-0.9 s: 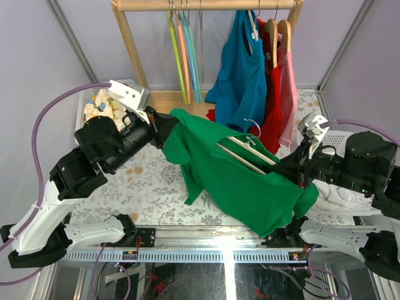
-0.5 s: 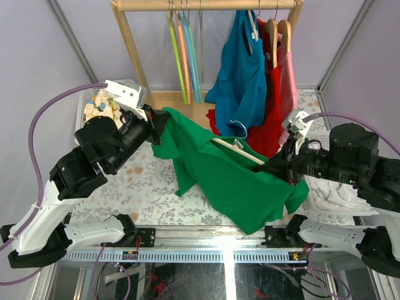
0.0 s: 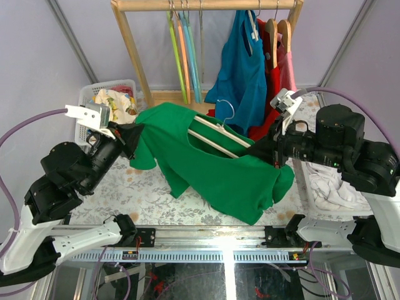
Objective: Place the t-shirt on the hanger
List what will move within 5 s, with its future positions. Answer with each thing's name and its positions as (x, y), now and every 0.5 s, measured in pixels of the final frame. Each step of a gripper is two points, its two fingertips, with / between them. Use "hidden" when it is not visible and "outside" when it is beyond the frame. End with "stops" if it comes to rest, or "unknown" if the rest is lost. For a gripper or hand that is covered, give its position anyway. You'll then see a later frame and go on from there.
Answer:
green t-shirt: (214, 163) (230, 153) (253, 151) (263, 150) (244, 135) (231, 111) (226, 97) (224, 91) (226, 87) (225, 87) (230, 89)
cream hanger with metal hook: (218, 138) (239, 125) (269, 118) (275, 113) (246, 95) (237, 65) (235, 44) (232, 35) (236, 30) (233, 31) (235, 35)
robot's left gripper: (143, 124)/(143, 124) (133, 115)/(148, 119) (134, 116)/(149, 120) (144, 125)/(159, 129) (141, 131)/(155, 135) (139, 133)/(153, 138) (142, 133)/(156, 137) (145, 132)/(159, 136) stops
robot's right gripper: (249, 147)/(249, 147) (255, 140)/(255, 140) (292, 136)/(292, 136) (303, 135)/(303, 135) (265, 115)/(265, 115) (249, 89)/(249, 89) (248, 61)/(248, 61) (240, 53)/(240, 53) (246, 47)/(246, 47) (243, 46)/(243, 46) (241, 46)/(254, 46)

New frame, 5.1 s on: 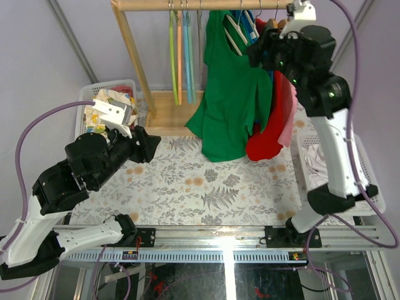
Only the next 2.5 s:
robot's left gripper: (146, 132)/(160, 136) (149, 142)/(175, 149) (151, 156)/(175, 161) (156, 159)/(179, 164) (152, 161)/(174, 164) (151, 161)/(173, 164)
robot's right gripper: (248, 49)/(267, 48) (264, 123)/(287, 120) (255, 151)/(276, 150) (260, 158)/(281, 157) (261, 161)/(282, 160) (262, 160)/(283, 160)

